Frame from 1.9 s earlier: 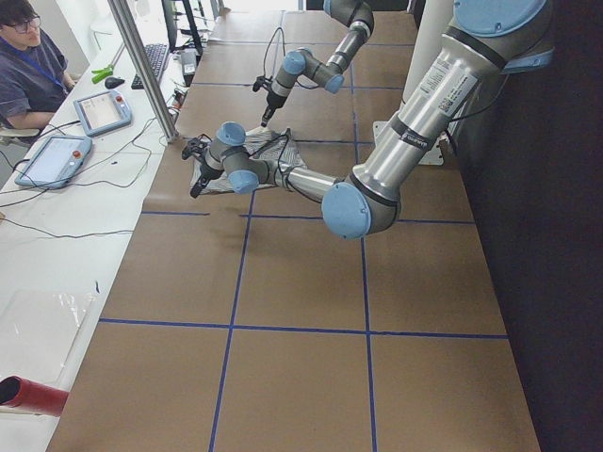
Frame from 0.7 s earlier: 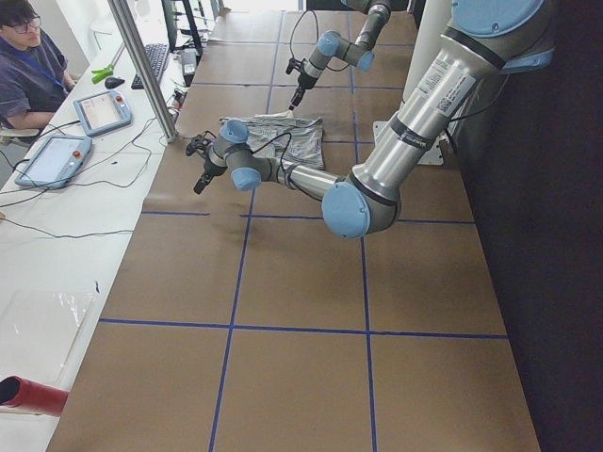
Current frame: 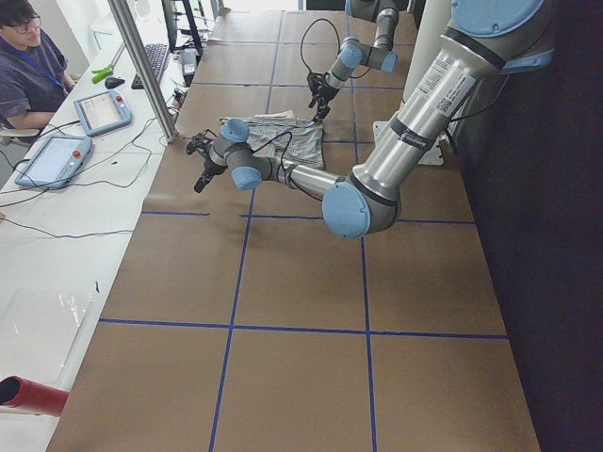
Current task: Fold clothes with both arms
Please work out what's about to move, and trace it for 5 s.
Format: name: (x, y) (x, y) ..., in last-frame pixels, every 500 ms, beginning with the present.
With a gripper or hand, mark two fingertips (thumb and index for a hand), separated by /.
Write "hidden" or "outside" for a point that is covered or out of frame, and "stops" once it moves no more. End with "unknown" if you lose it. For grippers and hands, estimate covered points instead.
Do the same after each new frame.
robot's left gripper: (198, 191)/(211, 176) (198, 192)/(211, 176) (199, 192)/(211, 177) (199, 192)/(212, 177) (199, 192)/(211, 176) (199, 192)/(211, 176) (201, 187)/(213, 172) (233, 165)/(240, 146) (287, 153)/(286, 132) (306, 157)/(303, 144) (312, 162)/(309, 150)
robot's right gripper: (314, 122)/(311, 109) (320, 125)/(315, 114) (321, 126)/(318, 117) (314, 119)/(314, 118) (315, 111)/(315, 111) (322, 112)/(322, 110) (322, 112)/(319, 100) (311, 102)/(310, 93) (307, 99)/(307, 92) stops

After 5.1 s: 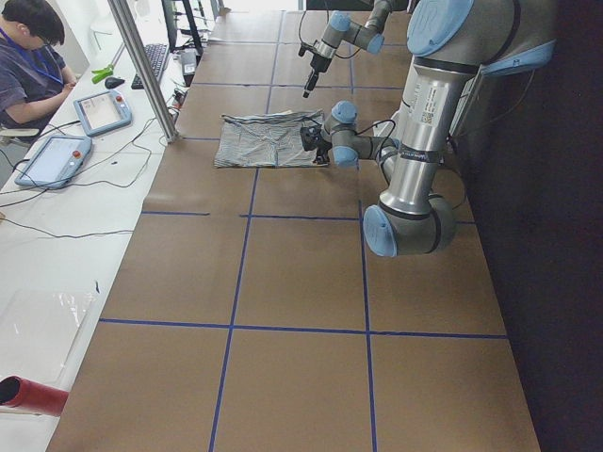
robot's left gripper: (315, 162)/(312, 150) (320, 164)/(317, 152) (324, 166)/(321, 155) (325, 167)/(322, 155) stops
robot's right gripper: (305, 98)/(307, 92) (305, 99)/(306, 92) (305, 99)/(306, 92) (305, 99)/(306, 92) (305, 99)/(306, 92) (305, 100)/(307, 93) (304, 108)/(310, 101) (303, 111)/(305, 101) (308, 113)/(305, 103) (313, 115)/(309, 108) (315, 116)/(312, 111)

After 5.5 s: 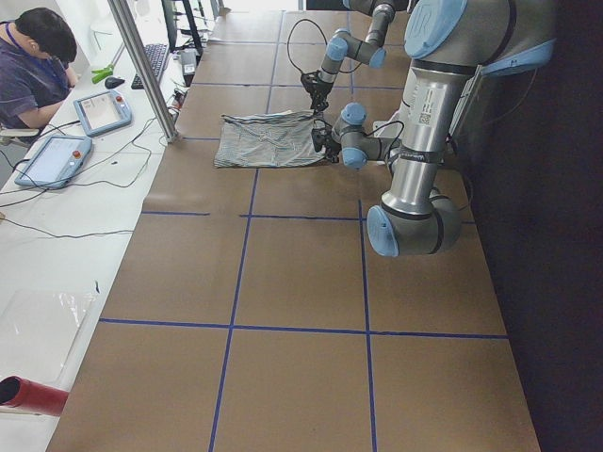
robot's right gripper: (316, 116)/(313, 110) (316, 115)/(314, 112) (317, 115)/(315, 113) (317, 115)/(316, 113) (315, 113)/(315, 113) (316, 109)/(316, 109) (318, 110)/(317, 107) (315, 108)/(314, 98) (307, 114)/(316, 108) (311, 117)/(320, 111) (314, 123)/(323, 116)

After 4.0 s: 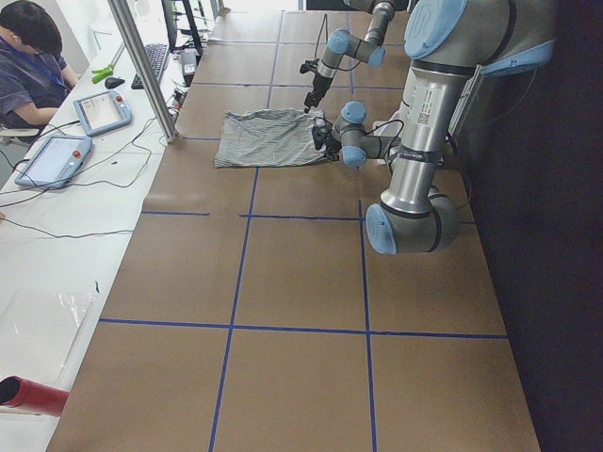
robot's left gripper: (326, 156)/(326, 155) (326, 156)/(326, 155) (326, 157)/(326, 156) (326, 157)/(326, 157) (326, 158)/(326, 157) (326, 158)/(326, 157) (327, 158)/(327, 157) (330, 146)/(329, 146) (342, 121)/(342, 120) (333, 117)/(333, 116) (299, 121)/(299, 121)
robot's right gripper: (307, 114)/(316, 108) (311, 117)/(320, 111) (314, 123)/(323, 117) (314, 124)/(323, 118) (315, 124)/(320, 120) (314, 123)/(319, 121) (316, 122)/(316, 122) (317, 115)/(317, 115) (331, 91)/(331, 91) (330, 94)/(330, 94) (307, 97)/(307, 97)

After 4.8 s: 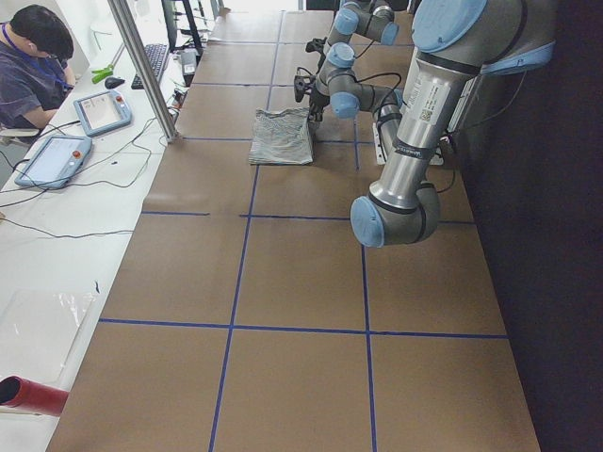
striped shirt: (283, 137) (280, 138) (278, 139) (276, 139) (275, 139) (274, 139) (272, 138) (269, 136) stops
person's hand: (70, 89)/(74, 87) (70, 89)/(74, 87) (70, 89)/(74, 87) (70, 89)/(74, 87) (70, 89)/(74, 87) (70, 89)/(74, 87) (60, 78)/(65, 74) (39, 54)/(44, 46) (22, 35)/(27, 24) (19, 30)/(22, 18) (16, 26)/(18, 12)
robot's left gripper: (310, 120)/(310, 119) (277, 127)/(277, 127) (257, 141)/(257, 141) (252, 152)/(252, 151) (253, 157)/(255, 144) (254, 157)/(258, 139) (254, 157)/(259, 139) (255, 158)/(259, 140) (252, 162)/(255, 145) (246, 164)/(248, 148) (238, 179)/(241, 164)
robot's right gripper: (316, 96)/(316, 95) (285, 101)/(285, 101) (258, 111)/(258, 111) (253, 116)/(254, 116) (252, 120)/(261, 114) (263, 130)/(272, 119) (259, 129)/(265, 115) (243, 110)/(249, 96) (243, 101)/(249, 89) (248, 97)/(253, 85) (249, 97)/(254, 85)

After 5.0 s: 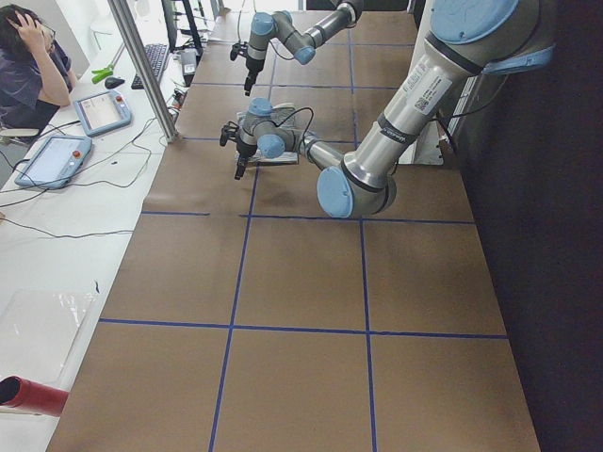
robot's left gripper: (238, 179)/(241, 163) (228, 181)/(233, 166) (231, 168)/(239, 152) (240, 185)/(255, 169) (246, 243)/(266, 223) (275, 298)/(287, 268) (303, 313)/(310, 280) (301, 318)/(308, 285) stops
robot's right gripper: (249, 97)/(254, 85) (249, 97)/(255, 85) (258, 76)/(260, 64) (279, 34)/(277, 23) (305, 10)/(302, 1) (323, 8)/outside stops

